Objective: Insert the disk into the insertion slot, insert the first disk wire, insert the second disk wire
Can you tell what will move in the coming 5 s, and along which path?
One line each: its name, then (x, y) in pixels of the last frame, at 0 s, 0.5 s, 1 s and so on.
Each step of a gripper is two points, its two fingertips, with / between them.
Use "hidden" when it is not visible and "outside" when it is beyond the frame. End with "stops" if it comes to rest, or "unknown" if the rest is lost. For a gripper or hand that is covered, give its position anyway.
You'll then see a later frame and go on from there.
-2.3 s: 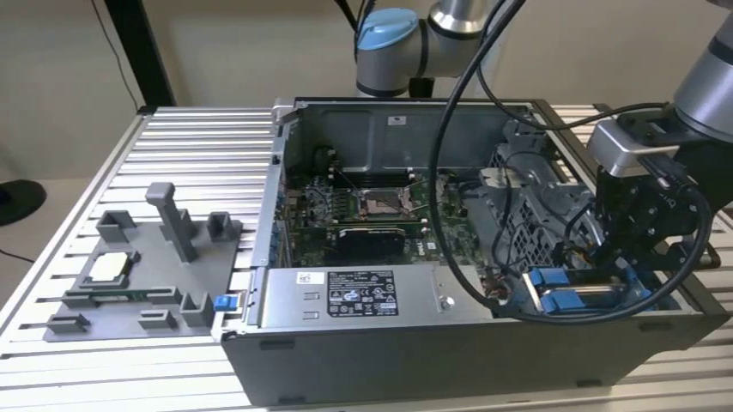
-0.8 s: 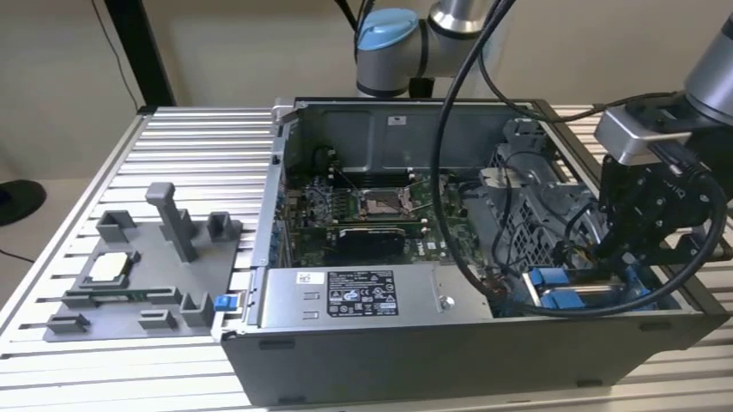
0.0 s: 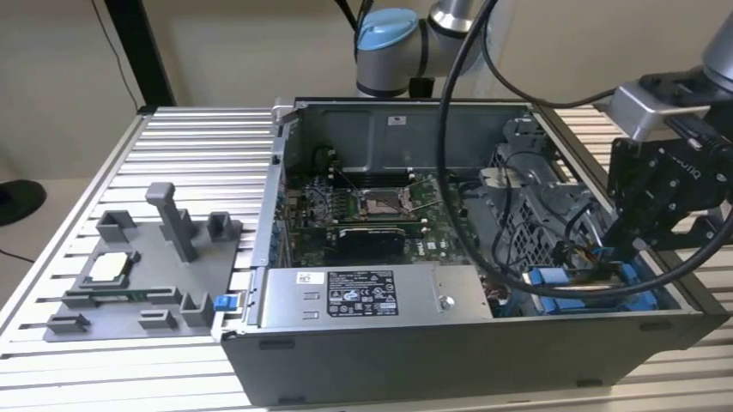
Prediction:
gripper: (599, 208)/(653, 274) (601, 205)/(654, 269) (604, 200)/(657, 264) (606, 197)/(659, 259) (608, 194)/(660, 255) (609, 193)/(662, 254) (604, 194)/(655, 255) (604, 193)/(655, 253) (603, 195)/(652, 255) stops

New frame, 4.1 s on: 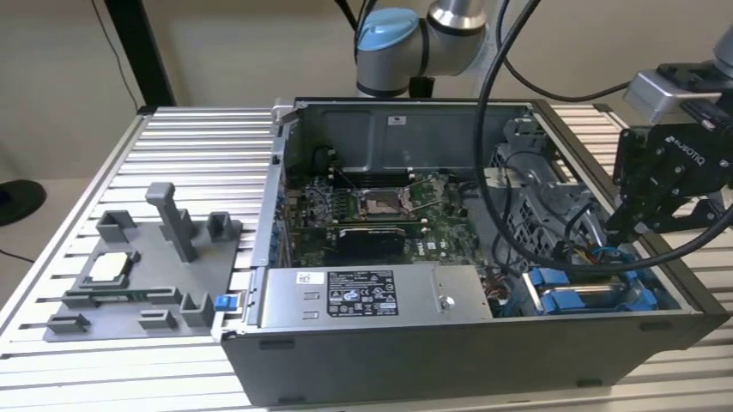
gripper: (602, 196)/(651, 256) (600, 198)/(649, 258) (600, 198)/(648, 258) (603, 193)/(653, 253) (598, 195)/(647, 258) (589, 198)/(638, 262) (588, 199)/(636, 265) (588, 201)/(635, 268) (601, 240)/(601, 240) (603, 239)/(603, 239) (600, 200)/(650, 267)

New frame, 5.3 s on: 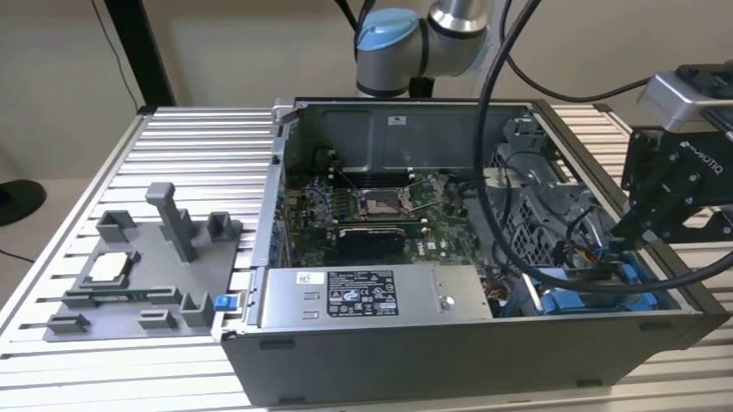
gripper: (609, 200)/(660, 266) (612, 203)/(663, 269) (610, 206)/(660, 271) (608, 205)/(657, 271) (622, 244)/(622, 244) (623, 242)/(623, 242) (626, 238)/(626, 238) (626, 238)/(626, 238) (629, 239)/(629, 239) (614, 202)/(664, 267) (611, 204)/(660, 269)

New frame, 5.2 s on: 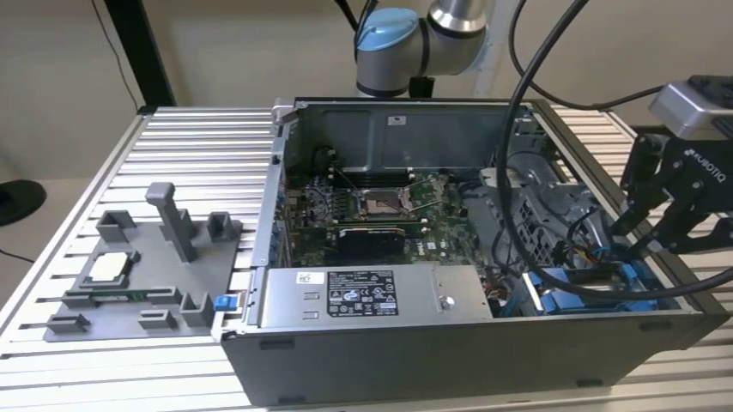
gripper: (610, 205)/(659, 270) (609, 206)/(657, 271) (609, 206)/(657, 271) (608, 206)/(657, 271) (622, 243)/(622, 243) (622, 243)/(622, 243) (622, 243)/(622, 243) (625, 239)/(625, 239) (623, 236)/(623, 236) (616, 238)/(616, 238) (607, 240)/(607, 240)

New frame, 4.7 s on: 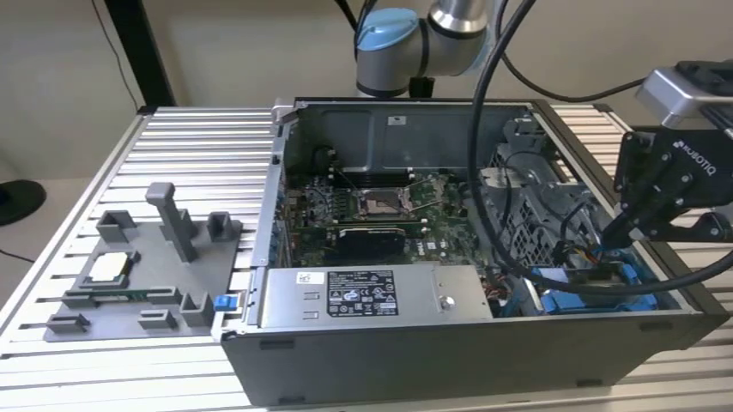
gripper: (612, 239)/(612, 239) (602, 242)/(602, 242) (598, 244)/(598, 244) (598, 246)/(598, 246) (597, 248)/(597, 248) (596, 250)/(596, 250) stops

